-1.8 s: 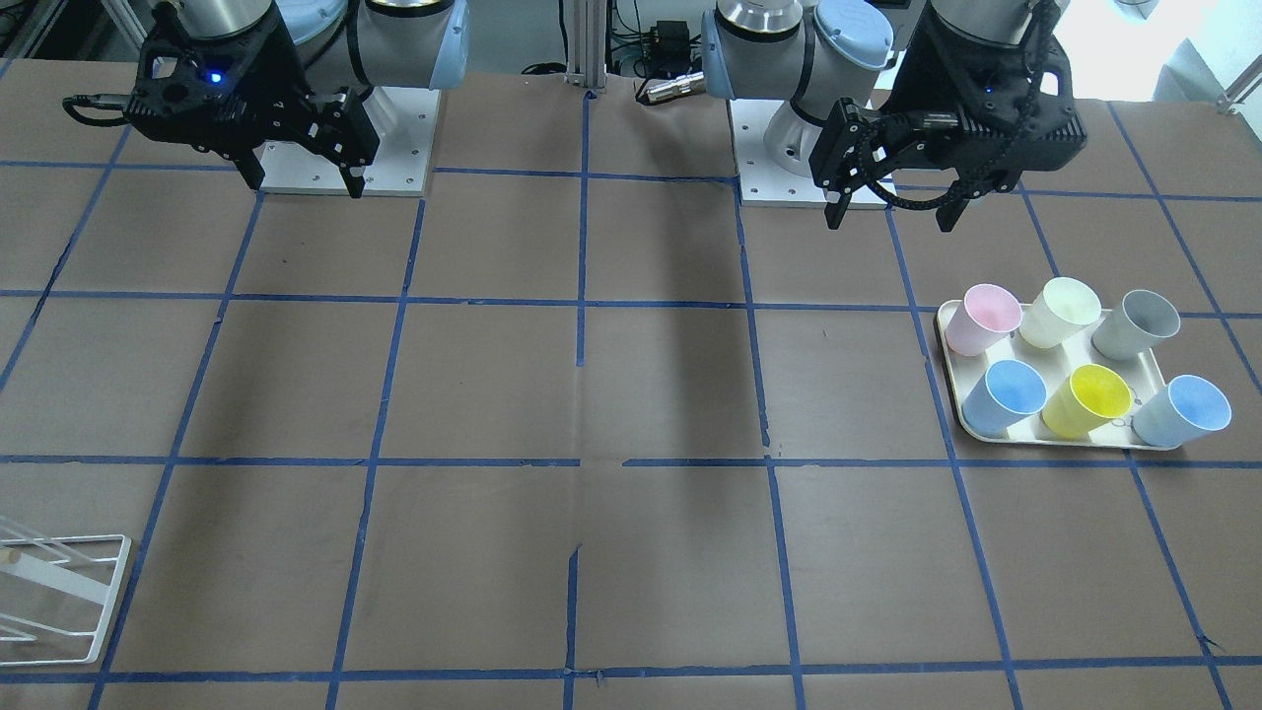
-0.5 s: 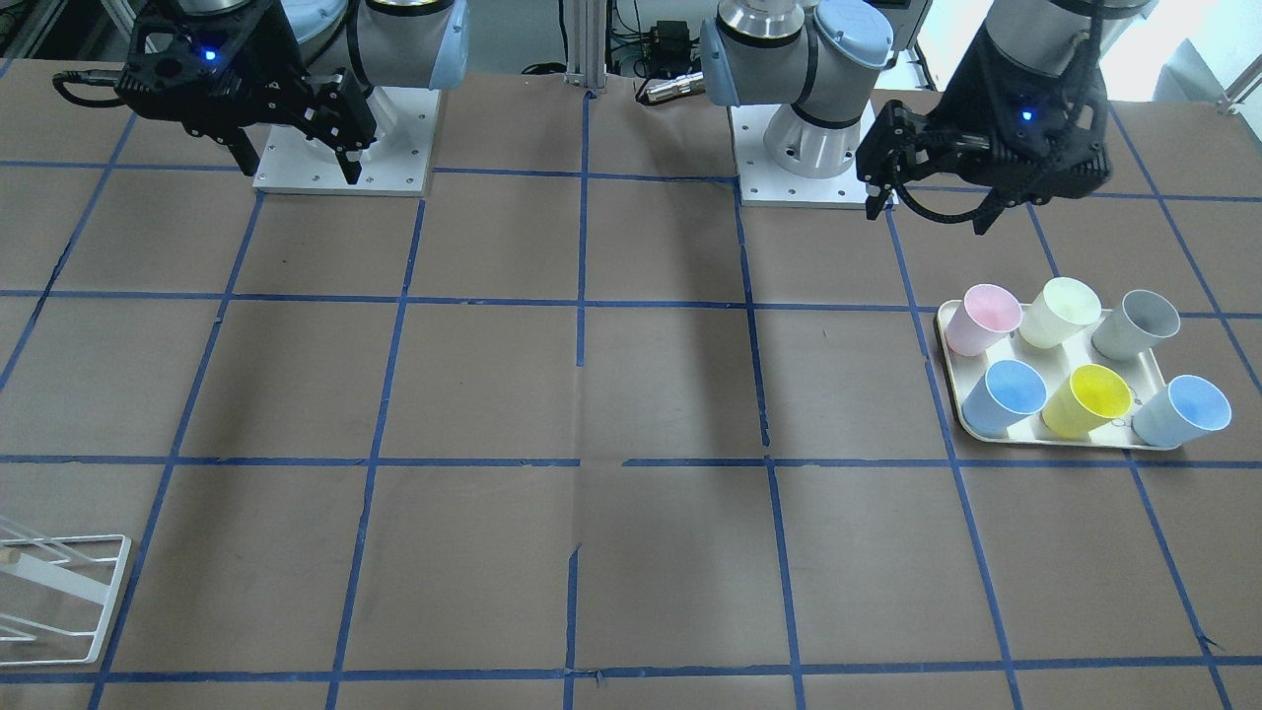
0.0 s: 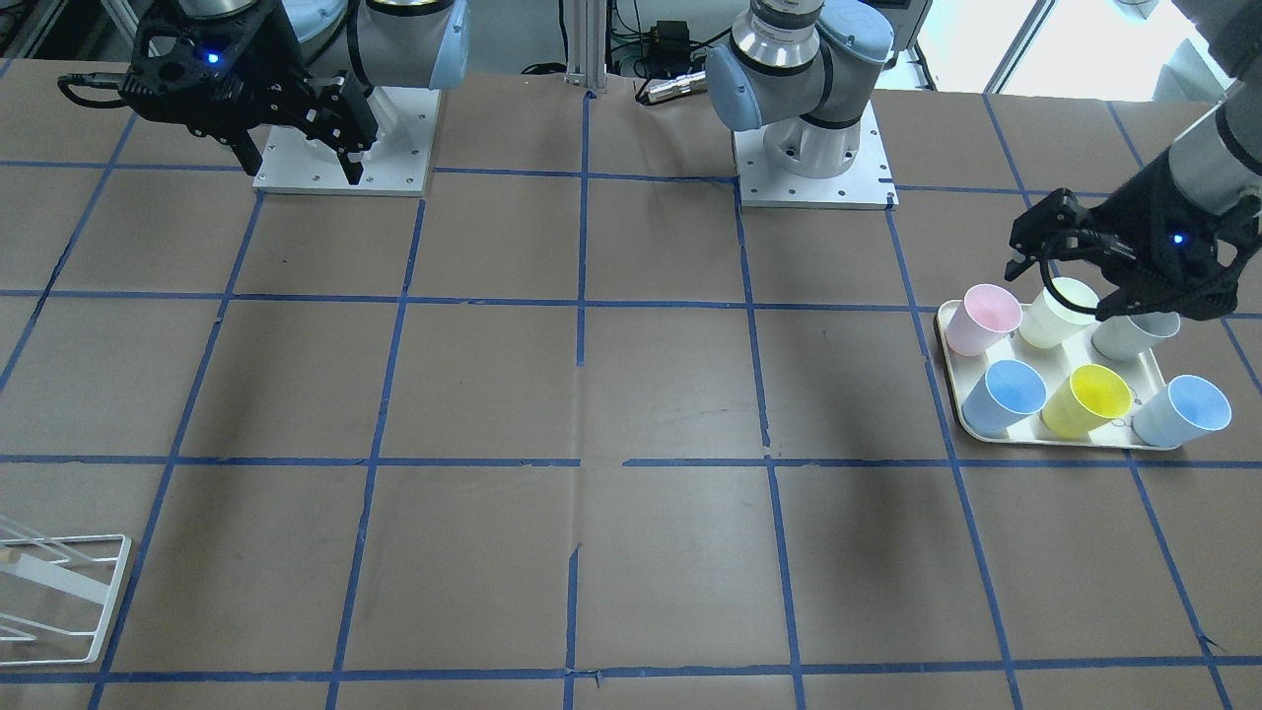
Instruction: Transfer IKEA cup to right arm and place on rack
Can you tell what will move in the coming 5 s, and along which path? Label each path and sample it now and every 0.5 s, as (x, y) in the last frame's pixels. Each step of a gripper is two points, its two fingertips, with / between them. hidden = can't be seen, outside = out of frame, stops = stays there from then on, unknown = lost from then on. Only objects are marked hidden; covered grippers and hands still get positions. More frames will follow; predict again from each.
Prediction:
light blue cup: (1004, 396) (1004, 396) (1004, 396) (1004, 396) (1003, 397) (1001, 398) (986, 383) (935, 326) (807, 256) (690, 194) (626, 147)
robot's left gripper: (1092, 312)/(1008, 276) (1099, 389)/(1021, 350) (1104, 416)/(1036, 373) (1085, 440)/(1022, 397) (1069, 435)/(1014, 397) (1041, 424)/(1018, 407) (1035, 411)/(1033, 410) (1003, 357)/(1002, 356) (839, 278)/(838, 277) (705, 219)/(705, 217) (626, 176)/(626, 174)
robot's right gripper: (353, 175)/(262, 166) (352, 175)/(261, 165) (350, 176)/(259, 167) (350, 176)/(259, 167) (353, 175)/(262, 166) (398, 170)/(313, 173) (491, 136)/(421, 165) (535, 105)/(488, 153) (548, 59)/(526, 126) (493, 71)/(488, 142) (469, 91)/(474, 167)

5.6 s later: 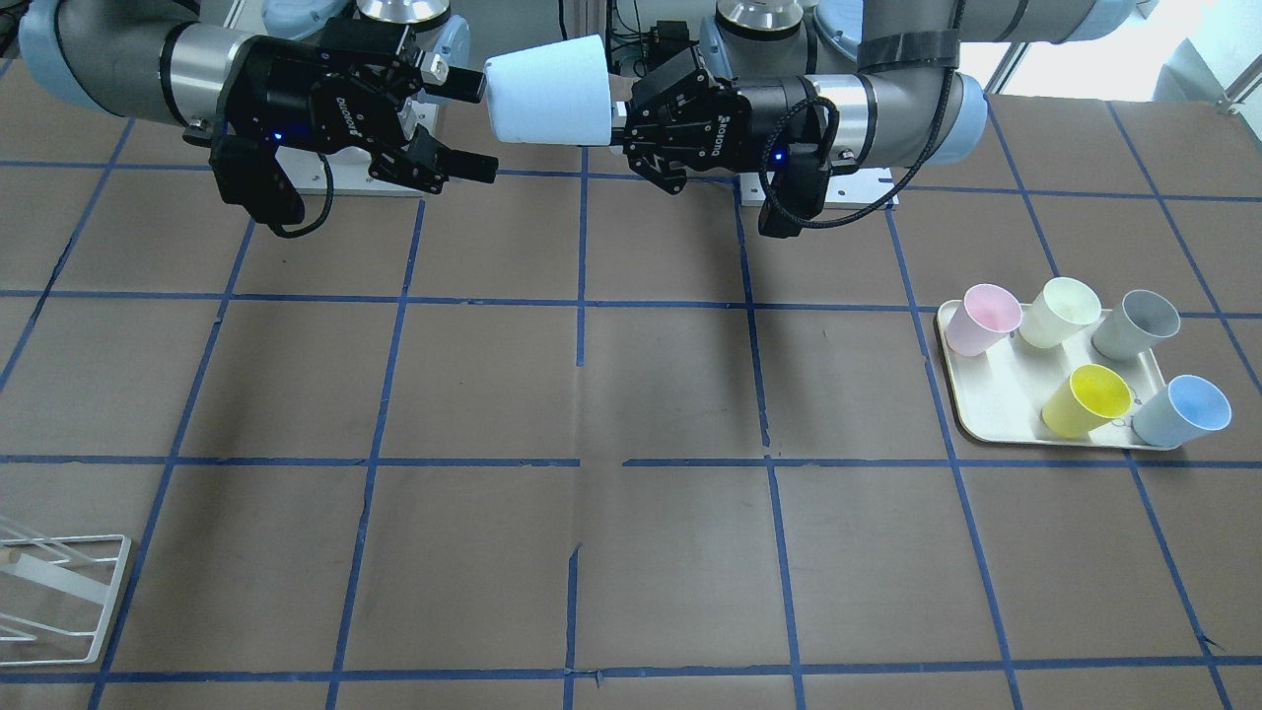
light blue cup: (548, 91) (548, 89) (547, 87) (546, 85) (546, 86) (546, 87) (491, 109) (423, 138) (355, 166) (215, 242) (76, 324)
robot's left gripper: (572, 128)/(572, 126) (569, 124)/(569, 122) (569, 122)/(569, 120) (569, 121)/(569, 119) (569, 121)/(569, 119) (569, 130)/(569, 113) (587, 161)/(589, 76) (617, 199)/(592, 137) (677, 276)/(623, 236) (763, 311)/(682, 288) (869, 258)/(775, 251)
robot's right gripper: (482, 92)/(495, 165) (488, 79)/(502, 151) (506, 66)/(516, 137) (513, 62)/(521, 125) (519, 72)/(525, 121) (517, 73)/(523, 121) (483, 81)/(491, 131) (398, 119)/(403, 161) (315, 157)/(287, 187) (194, 216)/(133, 235) (97, 301)/(20, 316)

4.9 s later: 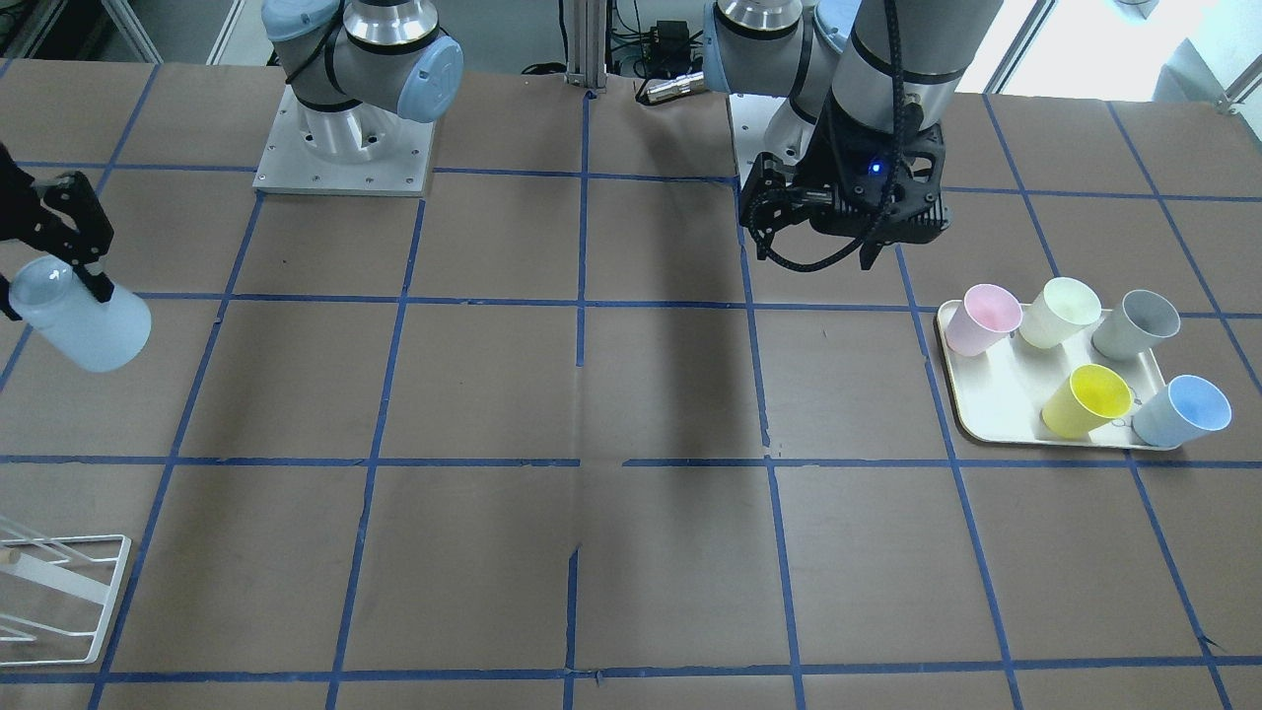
light blue cup: (81, 316) (51, 370) (22, 424) (1, 467) (3, 479) (5, 489) (10, 495) (14, 501) (20, 505) (27, 508) (30, 509)
robot's left gripper: (858, 264)/(765, 255) (926, 253)/(832, 254) (900, 249)/(803, 246) (881, 258)/(786, 253) (881, 255)/(786, 251) (893, 237)/(797, 231) (912, 240)/(816, 231) stops
robot's right gripper: (108, 288)/(33, 303) (52, 366)/outside (12, 414)/outside outside outside (8, 466)/outside (15, 472)/outside (21, 475)/outside (37, 469)/outside (38, 420)/outside (114, 274)/(18, 279)

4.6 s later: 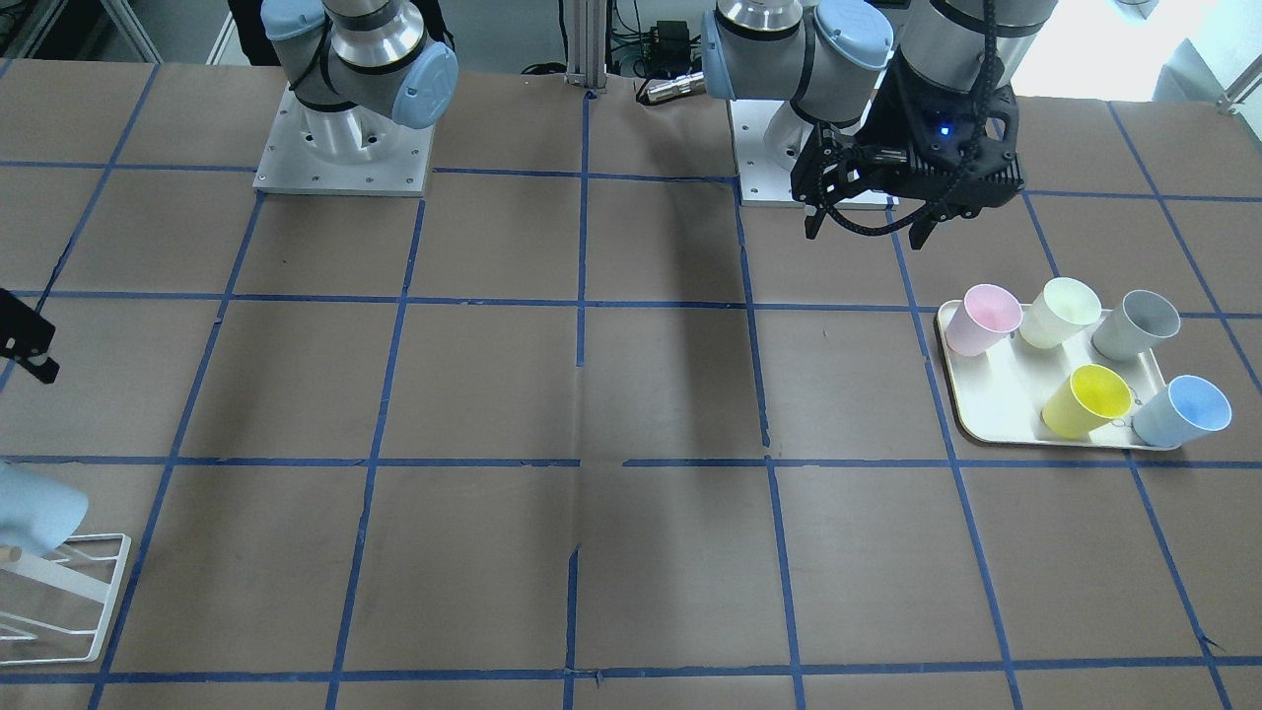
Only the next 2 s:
robot's right gripper: (49, 378)/outside (160, 241)/(65, 243) (285, 161)/(192, 163) (363, 150)/(275, 151) (381, 155)/(293, 152)

